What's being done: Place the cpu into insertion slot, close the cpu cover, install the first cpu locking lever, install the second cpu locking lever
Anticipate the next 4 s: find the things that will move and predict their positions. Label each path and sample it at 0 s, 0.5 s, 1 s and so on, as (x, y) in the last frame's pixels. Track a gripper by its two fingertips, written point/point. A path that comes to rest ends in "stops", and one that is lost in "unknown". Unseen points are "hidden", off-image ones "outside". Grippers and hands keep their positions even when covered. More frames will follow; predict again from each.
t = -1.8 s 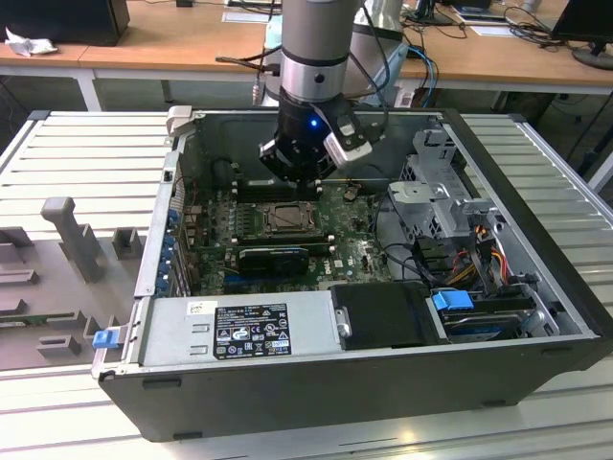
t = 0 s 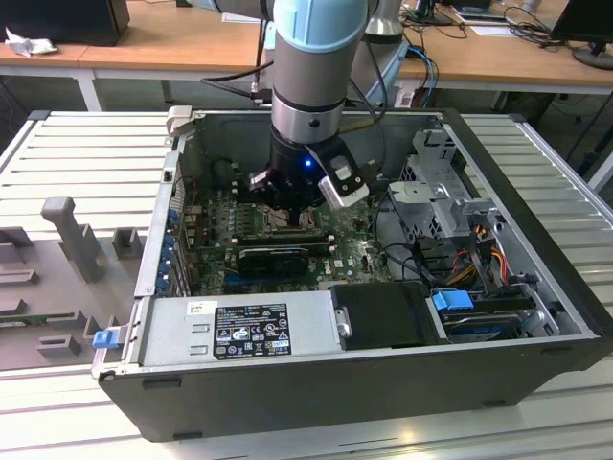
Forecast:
metal cpu locking lever: (289, 222) (288, 225) (288, 227) (287, 229) (286, 231) stops
gripper: (292, 223)/(292, 223) (283, 225)/(283, 225) (280, 230)/(279, 230) (274, 233)/(273, 233) (268, 232)/(267, 232) (264, 234)/(264, 234) (262, 235)/(262, 235) stops

